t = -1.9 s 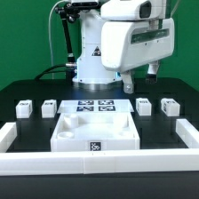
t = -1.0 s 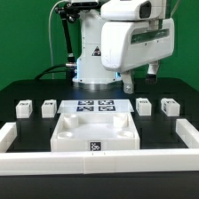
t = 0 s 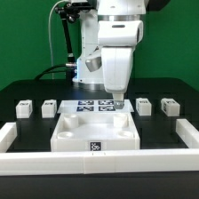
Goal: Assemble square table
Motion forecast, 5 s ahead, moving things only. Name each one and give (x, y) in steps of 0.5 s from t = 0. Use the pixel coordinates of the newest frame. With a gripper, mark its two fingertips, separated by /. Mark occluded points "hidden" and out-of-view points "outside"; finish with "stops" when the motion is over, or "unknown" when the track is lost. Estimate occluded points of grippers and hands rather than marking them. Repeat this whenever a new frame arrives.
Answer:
white square tabletop: (95, 132) (95, 132) (95, 132) (95, 132) (95, 132) (95, 133) (96, 133) (122, 136) (130, 136) (138, 136) (144, 137)
gripper: (119, 107)/(121, 97) (114, 111)/(113, 101) (110, 112)/(109, 103) (102, 122)/(101, 112) (100, 124)/(100, 117) (100, 121)/(100, 120) (100, 121)/(100, 120) (121, 123)/(121, 122) (140, 124)/(140, 123) (142, 124)/(142, 123) (143, 128)/(140, 120)

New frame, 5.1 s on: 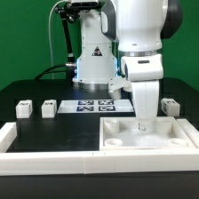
gripper: (143, 129)/(140, 119) (141, 125)/(141, 114) (147, 108)/(156, 99) (143, 108)/(158, 100) (152, 103)/(178, 100) (164, 100)/(191, 98) (161, 100)/(187, 98) (158, 98)/(184, 96) (158, 100)/(183, 98) (159, 103)/(183, 101) (160, 106)/(183, 104)

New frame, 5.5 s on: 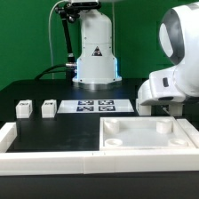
white table leg with tags: (173, 107) (168, 98) (165, 84) (170, 83) (175, 84) (177, 84) (180, 86) (183, 91) (181, 95) (179, 99) (177, 106)
gripper: (166, 105)/(177, 105) (162, 100)/(173, 99) (158, 79)/(169, 78) (162, 87)/(173, 86) (166, 83)/(179, 81) (169, 86)/(182, 84) (173, 83)/(187, 81) (174, 88)/(188, 85) (169, 97)/(184, 95) (169, 97)/(183, 95) (167, 107)/(183, 105)

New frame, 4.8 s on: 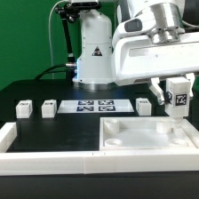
white table leg with tags: (177, 101) (178, 112) (181, 120) (182, 122) stops
gripper: (167, 102)/(182, 100) (167, 115)/(183, 113) (169, 120)/(184, 117) (173, 124)/(188, 121) (164, 126)/(195, 122) (163, 124)/(197, 118) (161, 108)/(196, 103) (167, 110)/outside (163, 117)/(197, 108) (172, 115)/(195, 110) (173, 115)/(189, 111)

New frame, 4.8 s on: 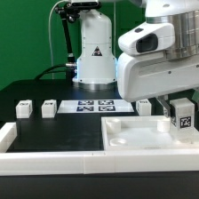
gripper: (173, 115)/(189, 111) (172, 115)/(189, 112) (173, 113)/(190, 114) (179, 111)/(194, 113) (169, 111)/outside (166, 114)/outside (166, 118)/outside (173, 117)/(192, 110) (173, 117)/(187, 112) (172, 116)/(190, 114) (174, 115)/(191, 116)

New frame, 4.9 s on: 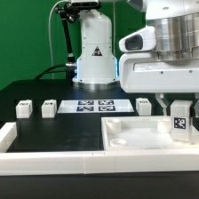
gripper: (173, 115)/(190, 115) (181, 114)/(195, 117) (176, 113)/outside (167, 116)/outside (165, 117)/outside (164, 119)/(197, 110) (173, 117)/(188, 113) (172, 117)/(189, 114) (174, 115)/(190, 117) (177, 115)/(189, 118) (171, 113)/outside

